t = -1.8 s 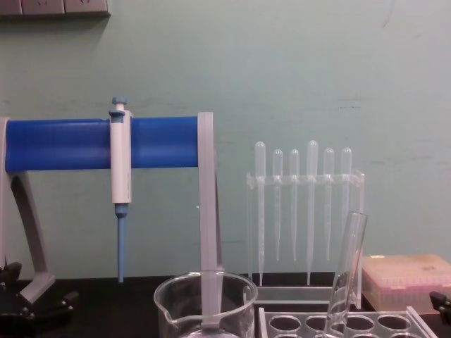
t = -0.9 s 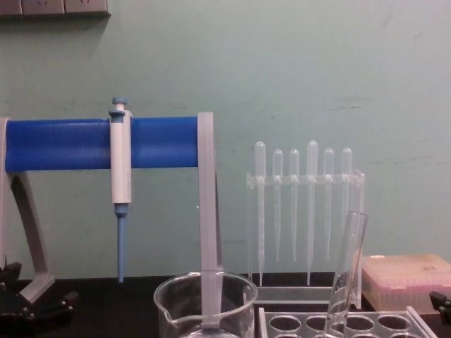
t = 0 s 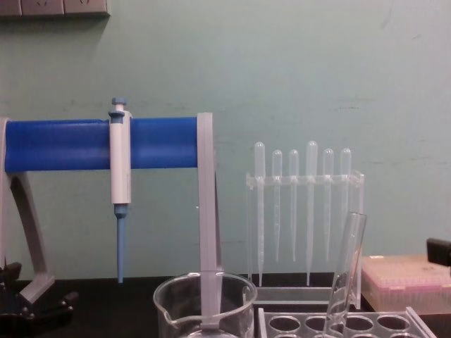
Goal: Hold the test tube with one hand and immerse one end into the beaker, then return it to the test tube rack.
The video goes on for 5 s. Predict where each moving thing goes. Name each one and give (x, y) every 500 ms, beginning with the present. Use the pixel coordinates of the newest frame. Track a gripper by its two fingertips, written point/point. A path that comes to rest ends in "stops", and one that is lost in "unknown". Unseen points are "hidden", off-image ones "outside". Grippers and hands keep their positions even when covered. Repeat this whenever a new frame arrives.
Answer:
glass test tube: (340, 304) (340, 304) (340, 304) (340, 304) (340, 304) (339, 303) (339, 303) (339, 276) (338, 250) (349, 189) (349, 187)
robot's right gripper: (435, 252)/outside (375, 280)/(416, 254) (336, 266)/(378, 246) (318, 266)/(362, 248) (318, 265)/(360, 248) (328, 260)/(351, 251) (336, 258)/(347, 253) (336, 254)/(347, 249) (331, 207)/(341, 201) (342, 141)/(352, 137) (342, 136)/(351, 133)

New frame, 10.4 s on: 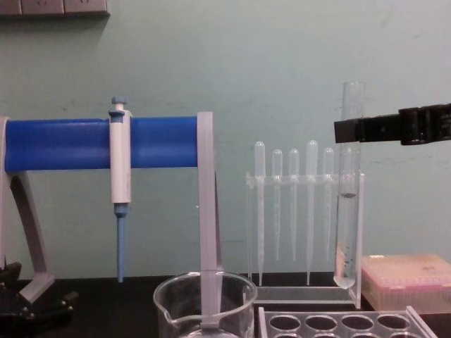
glass test tube: (350, 186) (305, 170) (236, 198) (210, 243) (213, 285) (212, 295) stops
robot's right gripper: (343, 134)/(352, 131) (295, 118)/(304, 115) (205, 126)/(216, 122) (198, 205)/(209, 198) (203, 240)/(214, 233) (199, 254)/(210, 247) stops

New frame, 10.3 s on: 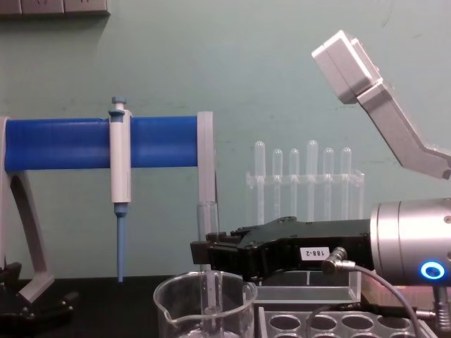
glass test tube: (211, 296) (211, 296) (211, 296) (211, 296) (211, 296) (214, 271) (219, 230) (224, 189) (271, 162) (313, 183) (334, 229)
robot's right gripper: (199, 253)/(211, 245) (199, 253)/(211, 245) (199, 253)/(211, 245) (199, 253)/(211, 245) (199, 253)/(211, 245) (199, 253)/(211, 245) (197, 223)/(209, 216) (207, 144)/(219, 139) (260, 93)/(271, 90) (328, 139)/(337, 134) (332, 185)/(342, 179)

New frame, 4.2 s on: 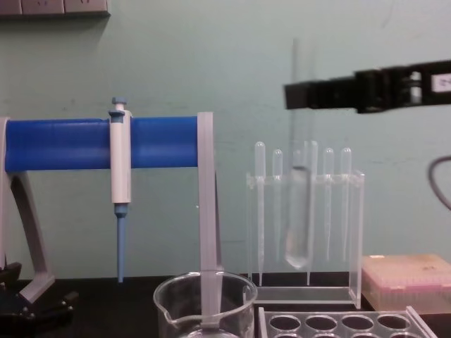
glass test tube: (301, 155) (322, 201) (337, 244) (334, 268) (330, 292) (330, 302) (334, 304) (338, 304) stops
robot's right gripper: (296, 102)/(306, 98) (332, 164)/(341, 158) (328, 196)/(338, 189) (324, 227)/(334, 220) (321, 256)/(330, 248) (320, 261)/(330, 253) (310, 266)/(335, 245) (324, 159)/(370, 133) (450, 178)/outside outside outside

